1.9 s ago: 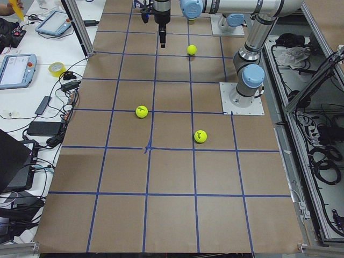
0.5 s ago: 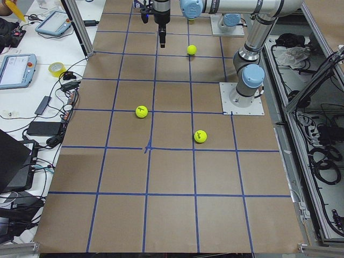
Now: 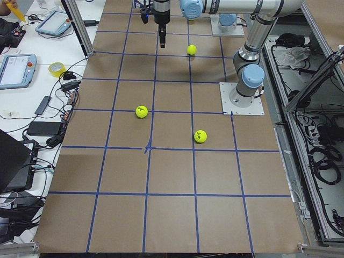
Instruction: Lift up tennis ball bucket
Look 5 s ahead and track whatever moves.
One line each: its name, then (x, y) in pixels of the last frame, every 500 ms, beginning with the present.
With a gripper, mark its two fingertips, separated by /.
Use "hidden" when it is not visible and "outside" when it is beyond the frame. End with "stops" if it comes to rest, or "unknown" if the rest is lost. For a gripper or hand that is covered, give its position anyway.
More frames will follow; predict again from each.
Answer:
clear tennis ball can with white label: (139, 2) (139, 2) (139, 2) (138, 2) (137, 1) (136, 1) (138, 11) (143, 31) (146, 41) (149, 51) (150, 54)
right robot gripper: (162, 48)/(162, 44) (162, 48)/(162, 44) (162, 48)/(162, 44) (162, 48)/(162, 44) (161, 48)/(161, 44) (161, 47)/(161, 44) (160, 48)/(161, 45) (160, 50)/(160, 47) (160, 54)/(160, 50) (161, 57)/(161, 53) (160, 59)/(160, 55)
left robot gripper: outside outside outside outside outside outside outside (138, 37)/(149, 37) (141, 45)/(152, 45) (144, 55)/(156, 54) outside

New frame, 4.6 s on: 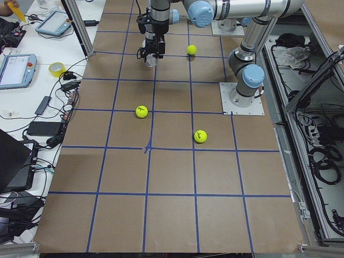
clear tennis ball can with white label: (150, 53) (150, 55) (150, 56) (149, 57) (149, 57) (149, 57) (149, 57) (149, 57) (148, 56) (141, 55) (133, 56)
right robot gripper: (161, 58)/(161, 54) (160, 59)/(160, 55) (160, 60)/(160, 56) (157, 61)/(158, 58) (152, 66)/(152, 62) (151, 71)/(151, 67) (152, 71)/(152, 67) (152, 69)/(152, 67) (151, 68)/(151, 66) (142, 62)/(142, 60) (132, 56)/(132, 54)

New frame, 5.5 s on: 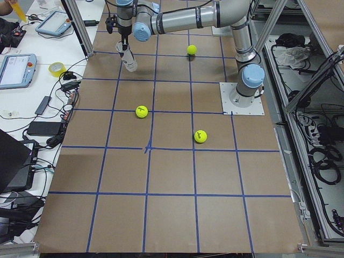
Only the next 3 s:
clear tennis ball can with white label: (127, 56) (129, 54) (133, 55) stops
right robot gripper: (125, 51)/(125, 49) (127, 45)/(127, 43) (130, 45)/(130, 44) (133, 46)/(133, 43) (135, 38)/(135, 35) (139, 36)/(139, 32) (143, 41)/(143, 37)

